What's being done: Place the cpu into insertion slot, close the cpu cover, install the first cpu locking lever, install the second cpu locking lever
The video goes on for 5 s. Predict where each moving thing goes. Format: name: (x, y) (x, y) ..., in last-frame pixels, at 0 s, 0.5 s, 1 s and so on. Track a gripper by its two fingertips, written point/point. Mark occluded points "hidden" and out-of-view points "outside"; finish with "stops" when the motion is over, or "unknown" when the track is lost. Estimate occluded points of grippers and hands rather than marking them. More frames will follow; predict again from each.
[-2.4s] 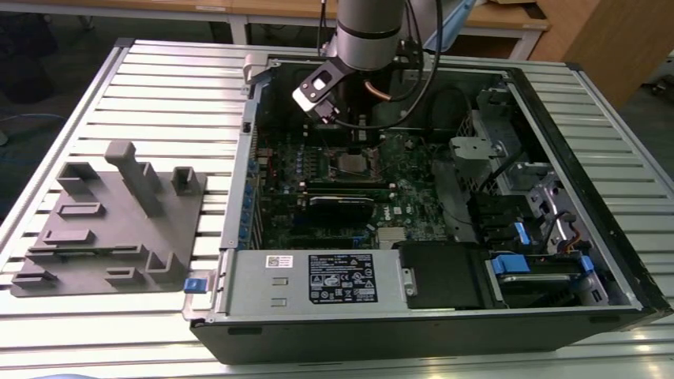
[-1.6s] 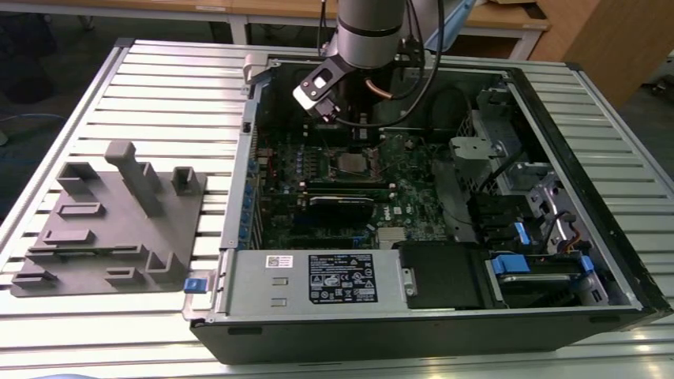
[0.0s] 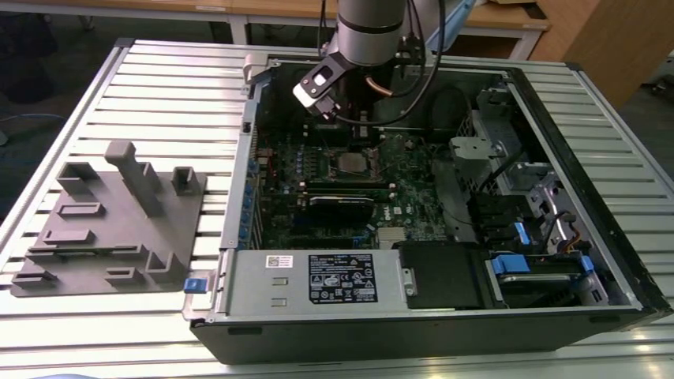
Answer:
gripper: (355, 158)/(355, 157) (355, 156)/(355, 155) (356, 153)/(356, 152) (356, 150)/(356, 149) (357, 149)/(357, 148) (357, 149)/(357, 148) (357, 147)/(357, 146) (357, 145)/(357, 144) stops

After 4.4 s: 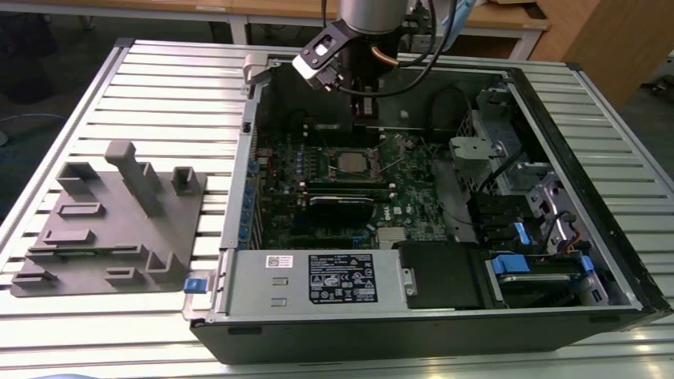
gripper: (358, 141)/(358, 141) (358, 141)/(358, 141) (358, 141)/(358, 141) (360, 141)/(360, 141) (369, 141)/(369, 141) (378, 142)/(378, 141) (387, 142)/(387, 141) (396, 142)/(396, 142) (409, 142)/(408, 142) (415, 142)/(415, 142) (417, 142)/(417, 142)

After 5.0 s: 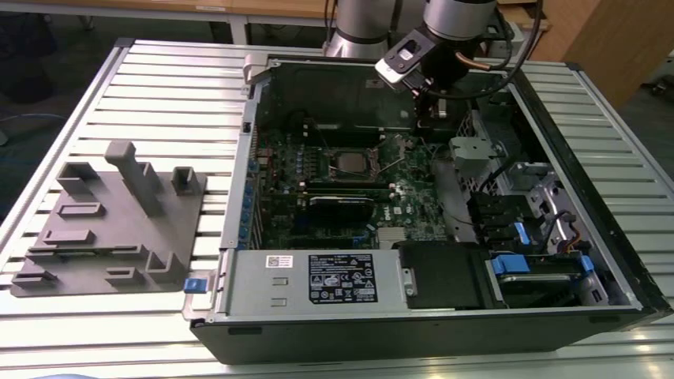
gripper: (417, 142)/(417, 142) (417, 142)/(417, 142) (417, 142)/(417, 142) (416, 145)/(416, 145) (415, 148)/(415, 148) (415, 149)/(415, 149) (416, 150)/(416, 150) (415, 152)/(415, 152) stops

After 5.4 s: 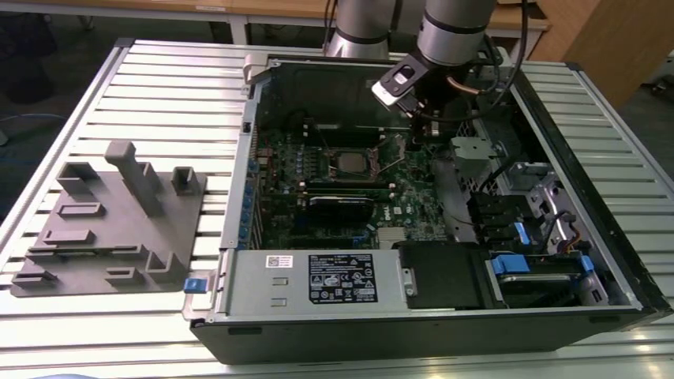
metal cpu locking lever: (393, 161) (392, 160) (391, 158) (390, 157) (390, 157) (387, 156) (384, 154) (380, 153) (372, 159) (362, 167) (355, 173)
gripper: (413, 156)/(413, 156) (409, 156)/(409, 156) (402, 156)/(402, 155) (401, 156)/(401, 155) (401, 155)/(401, 155) (399, 155)/(398, 155) (392, 155)/(392, 155) (387, 155)/(387, 155) (384, 155)/(384, 155) stops

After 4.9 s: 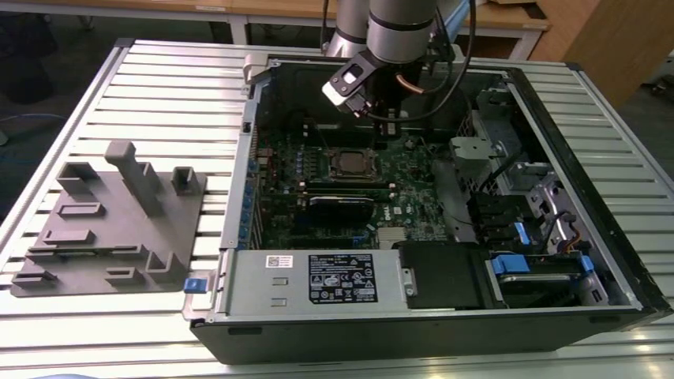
gripper: (379, 155)/(379, 155) (376, 155)/(376, 155) (375, 155)/(375, 155) (375, 155)/(375, 155) (370, 156)/(370, 155) (364, 156)/(364, 156) (360, 157)/(360, 157) stops

